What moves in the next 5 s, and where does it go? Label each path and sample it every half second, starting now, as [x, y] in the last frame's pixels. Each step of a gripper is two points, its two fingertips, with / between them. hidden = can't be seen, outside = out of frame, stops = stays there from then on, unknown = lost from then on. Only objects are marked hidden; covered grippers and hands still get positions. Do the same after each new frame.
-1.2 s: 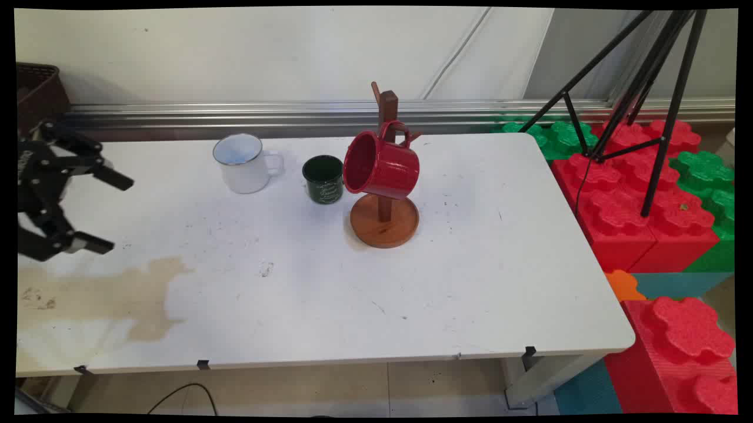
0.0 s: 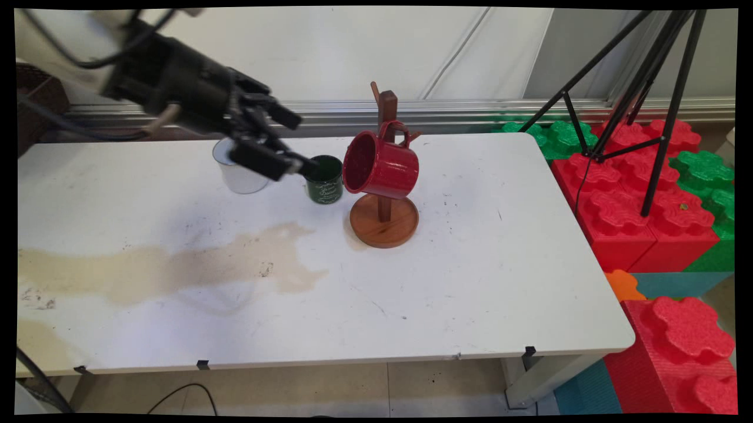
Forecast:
red mug: [382, 163] [382, 163] [382, 163] [382, 163] [383, 163] [385, 161] [387, 155] [392, 154] [387, 167] [339, 184] [281, 185]
robot gripper: [315, 167]/[300, 121] [367, 175]/[347, 137] [399, 187]/[379, 153] [417, 195]/[394, 160] [416, 192]/[399, 166] [408, 184]/[402, 174] [407, 179]/[402, 169] [410, 180]/[405, 169] [403, 197]/[398, 184] [348, 215]/[344, 201] [284, 216]/[281, 201]

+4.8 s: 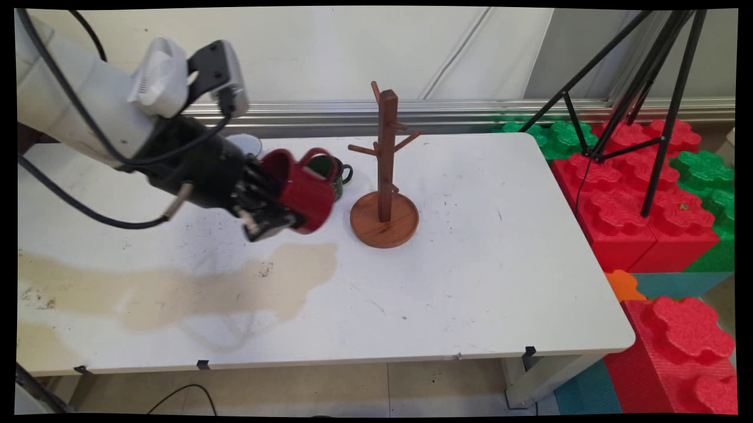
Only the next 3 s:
red mug: [296, 192] [258, 176] [238, 179] [230, 191] [226, 204] [223, 213] [220, 219]
robot gripper: [301, 222]/[298, 207] [258, 207]/[256, 192] [234, 208]/[232, 193] [223, 216]/[222, 203] [216, 228]/[216, 215] [209, 238]/[213, 218] [201, 248]/[214, 211]

